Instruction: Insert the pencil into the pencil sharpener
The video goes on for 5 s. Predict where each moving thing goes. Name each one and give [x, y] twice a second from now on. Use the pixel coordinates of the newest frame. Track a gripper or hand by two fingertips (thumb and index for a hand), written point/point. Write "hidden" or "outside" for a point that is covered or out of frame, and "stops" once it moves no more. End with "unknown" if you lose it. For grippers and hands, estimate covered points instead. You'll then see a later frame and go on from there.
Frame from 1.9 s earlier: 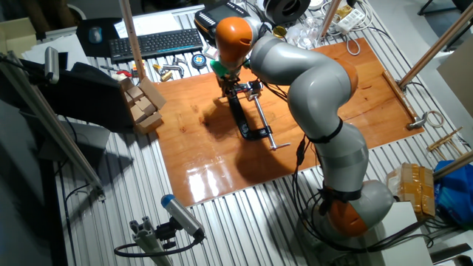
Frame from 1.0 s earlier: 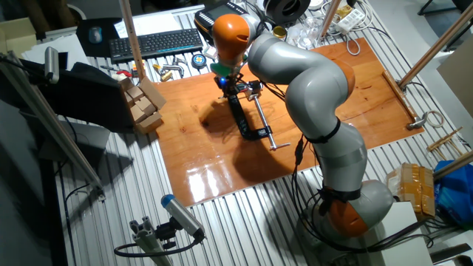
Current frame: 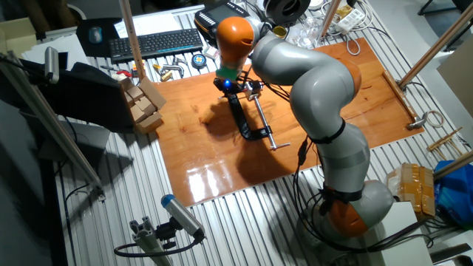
gripper: [226, 94]/[226, 94] [225, 94]/[225, 94] [225, 94]/[225, 94] [225, 94]/[225, 94] [225, 94]/[225, 94] [228, 93]/[228, 93] [238, 89]/[238, 89] [251, 85]/[251, 85] [258, 86]/[258, 86] stops

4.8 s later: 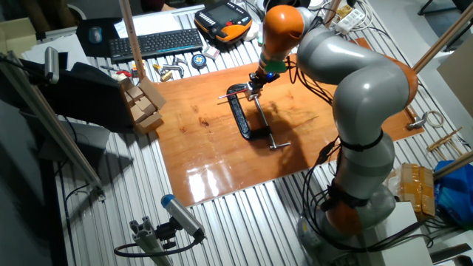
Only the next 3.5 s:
human hand: [171, 10]/[180, 7] [171, 10]/[180, 7] [170, 10]/[179, 8] [170, 12]/[178, 10] [171, 23]/[179, 22] [172, 33]/[180, 34] [171, 35]/[178, 36] [169, 36]/[176, 38]
gripper: [260, 85]/[260, 85] [260, 85]/[260, 85] [260, 85]/[260, 85] [268, 85]/[268, 85] stops

